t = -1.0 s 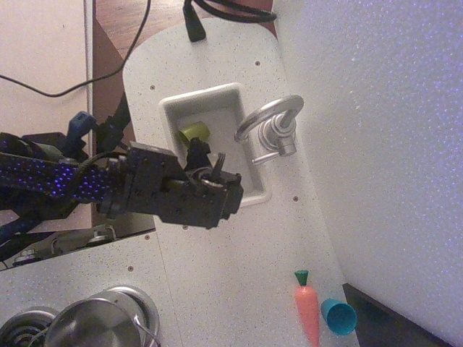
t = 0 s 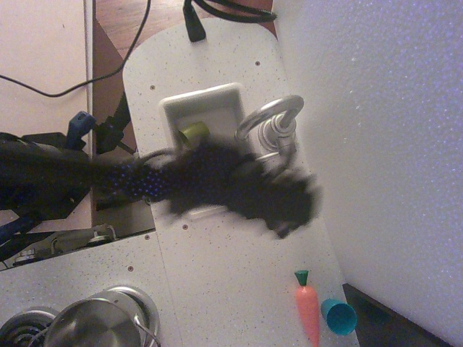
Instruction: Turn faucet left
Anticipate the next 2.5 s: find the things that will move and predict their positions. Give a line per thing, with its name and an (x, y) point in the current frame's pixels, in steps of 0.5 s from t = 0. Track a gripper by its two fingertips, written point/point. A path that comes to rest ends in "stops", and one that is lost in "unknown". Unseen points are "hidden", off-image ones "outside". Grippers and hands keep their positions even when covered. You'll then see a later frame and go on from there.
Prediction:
silver faucet spout: (273, 115) (277, 102) (281, 93) (283, 90) (287, 87) (293, 86)
black robot gripper: (258, 201)/(268, 206) (253, 176)/(263, 180) (249, 156)/(260, 159) (249, 143)/(259, 146) (255, 133)/(265, 134) (267, 130)/(278, 130)

